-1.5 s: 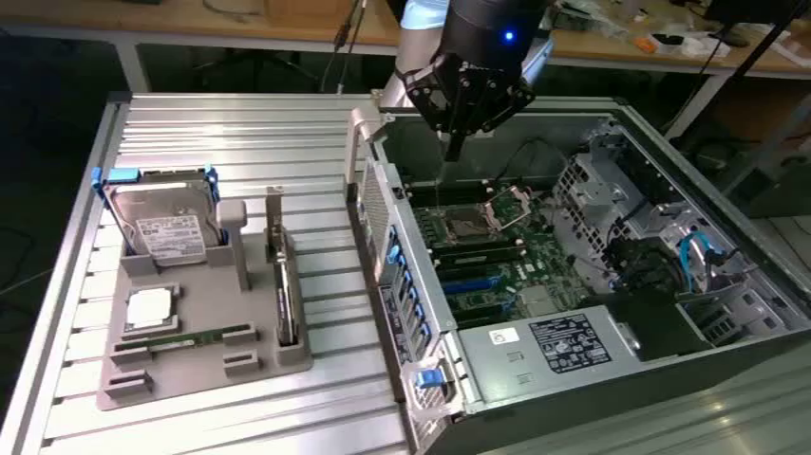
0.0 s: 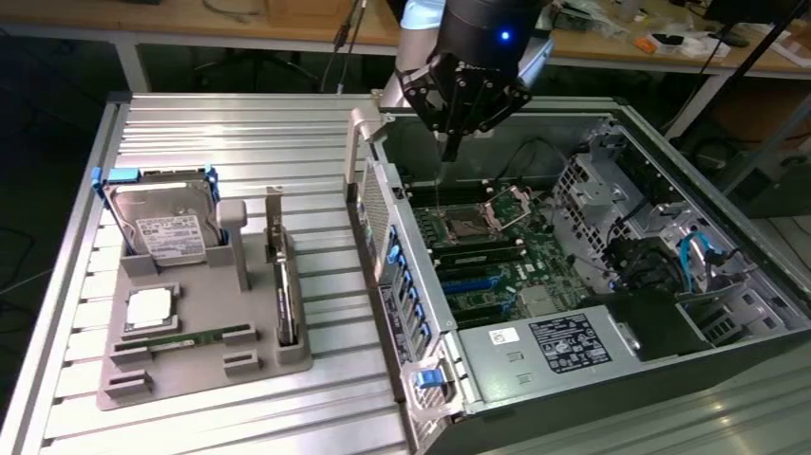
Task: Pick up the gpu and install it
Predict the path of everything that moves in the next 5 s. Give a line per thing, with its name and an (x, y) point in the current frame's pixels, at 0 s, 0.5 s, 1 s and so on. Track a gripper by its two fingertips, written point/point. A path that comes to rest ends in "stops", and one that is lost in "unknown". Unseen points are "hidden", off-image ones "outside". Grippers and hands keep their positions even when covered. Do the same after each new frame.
gripper: (446, 155)/(446, 155) (442, 156)/(441, 156) (436, 156)/(435, 156) (430, 156)/(430, 156) (424, 157)/(423, 157) (419, 157)/(419, 157) (415, 157)/(414, 157) (411, 157)/(411, 157) (408, 158)/(407, 158) (403, 158)/(403, 158) (399, 158)/(399, 158)

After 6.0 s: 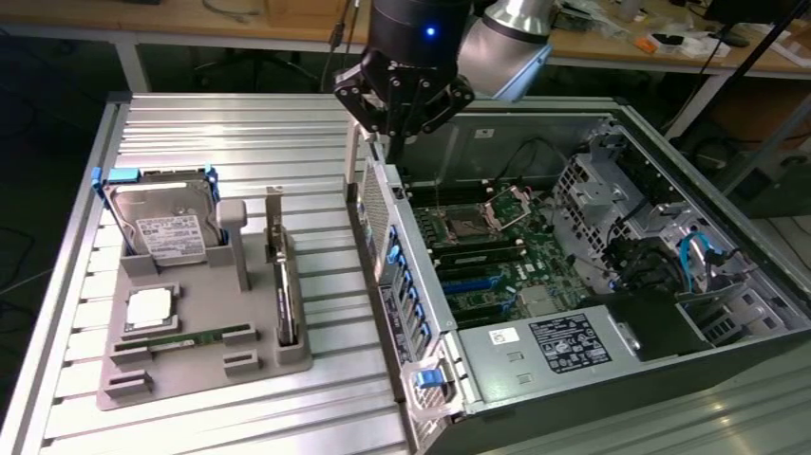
gripper: (393, 159)/(392, 159) (389, 159)/(388, 159) (384, 159)/(384, 159) (380, 159)/(379, 159) (375, 159)/(374, 159) (365, 160)/(364, 160) (354, 161)/(354, 161) (349, 161)/(348, 161) (344, 161)/(343, 161) (339, 161)/(338, 161) (335, 162)/(334, 162)

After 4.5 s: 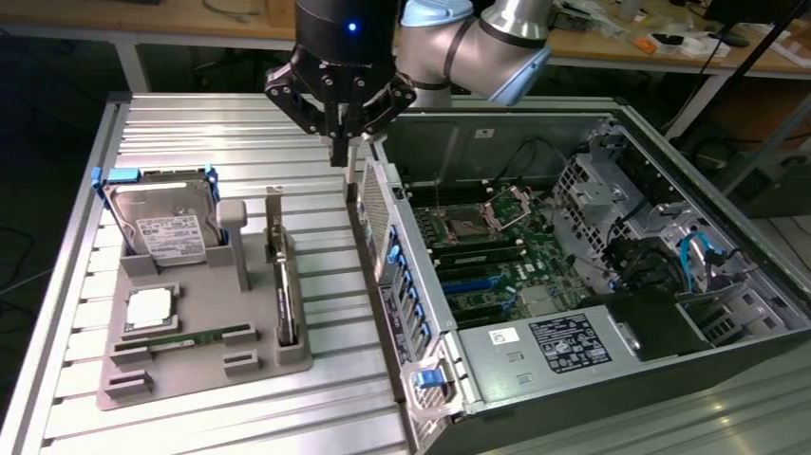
gripper: (339, 161)/(338, 161) (335, 162)/(334, 162) (330, 162)/(330, 162) (325, 162)/(325, 162) (320, 162)/(320, 162) (316, 163)/(315, 163) (312, 163)/(311, 163) (308, 163)/(307, 163) (304, 163)/(303, 163) (298, 163)/(298, 163) (293, 164)/(293, 164)

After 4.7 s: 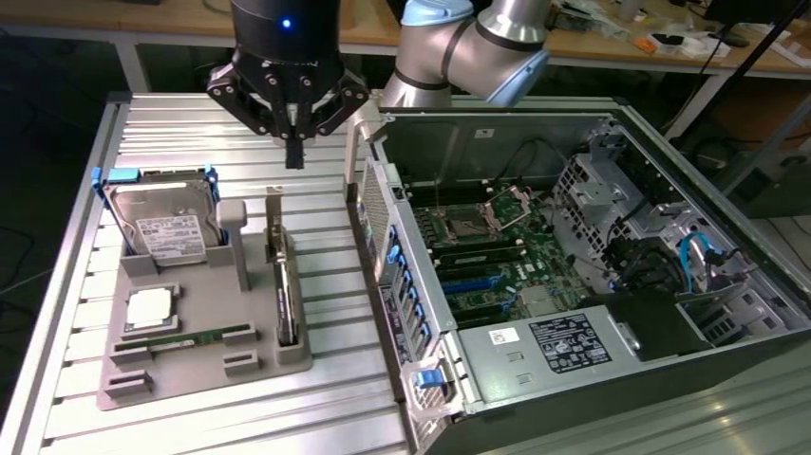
gripper: (296, 164)/(295, 164) (292, 164)/(292, 164) (292, 164)/(292, 164) (292, 164)/(292, 164) (294, 164)/(289, 164) (307, 163)/(276, 164) (315, 162)/(268, 162) (315, 162)/(268, 162) (315, 162)/(268, 162) (315, 162)/(268, 162) (315, 169)/(268, 170)

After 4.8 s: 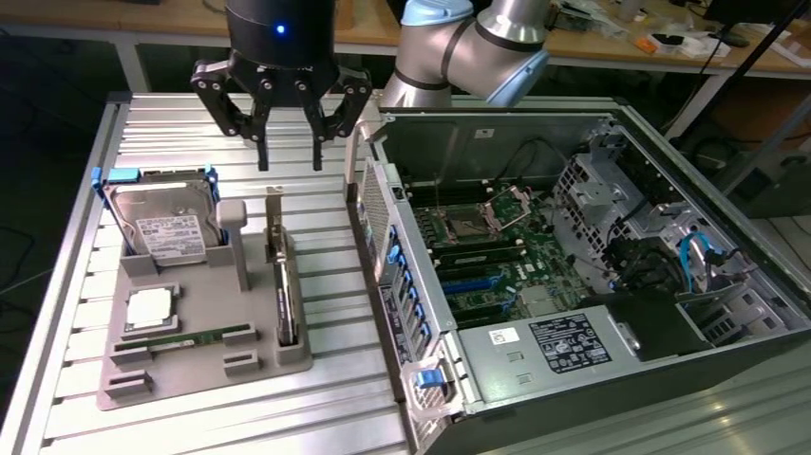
gripper: (315, 164)/(268, 164) (315, 181)/(270, 182) (315, 190)/(271, 191) (314, 197)/(271, 198) (314, 203)/(271, 204) (314, 207)/(271, 208) (314, 207)/(271, 209) (314, 207)/(271, 209) (314, 210)/(271, 212) (314, 217)/(271, 219) (314, 227)/(272, 229)

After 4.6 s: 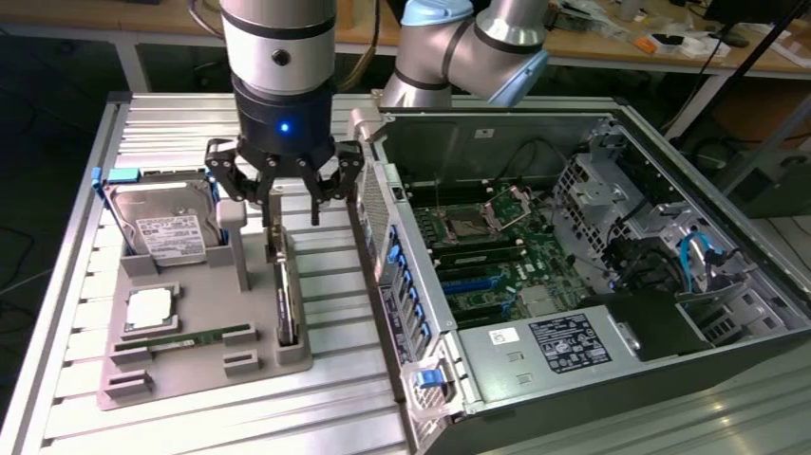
gripper: (314, 219)/(271, 221) (315, 229)/(272, 231) (315, 240)/(273, 242) (316, 250)/(274, 252) (316, 259)/(275, 261) (311, 266)/(271, 269) (309, 273)/(268, 275) (308, 279)/(268, 282) (308, 284)/(268, 287) (308, 284)/(268, 287) (301, 285)/(275, 287)

